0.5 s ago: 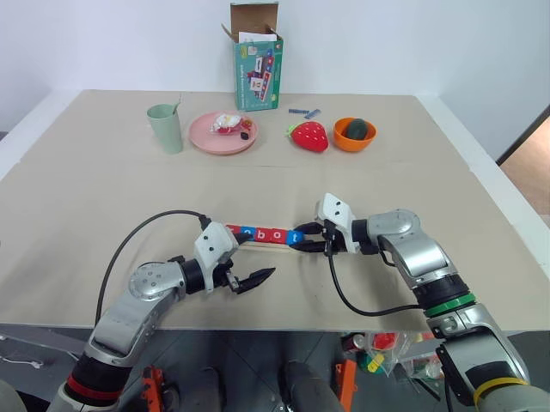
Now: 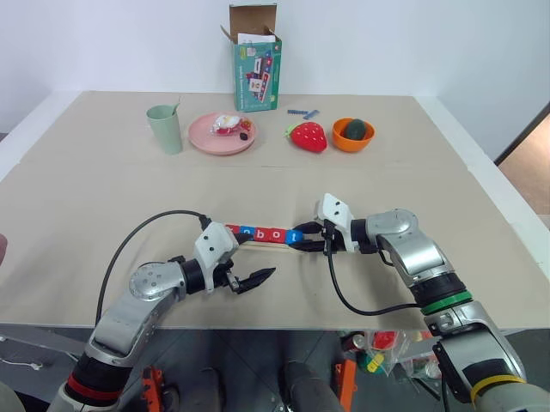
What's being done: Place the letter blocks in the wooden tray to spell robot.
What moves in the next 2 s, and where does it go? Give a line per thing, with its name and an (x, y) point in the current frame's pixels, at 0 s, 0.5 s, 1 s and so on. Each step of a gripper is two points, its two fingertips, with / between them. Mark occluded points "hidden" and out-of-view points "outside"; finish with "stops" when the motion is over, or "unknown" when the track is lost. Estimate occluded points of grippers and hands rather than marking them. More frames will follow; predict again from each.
left gripper: (253, 235)/(276, 268) (253, 235)/(277, 267) (231, 223)/(256, 251) stops
right gripper: (292, 229)/(288, 245) (291, 221)/(285, 251) (308, 217)/(297, 244) (299, 227)/(297, 233) (294, 242)/(292, 245)

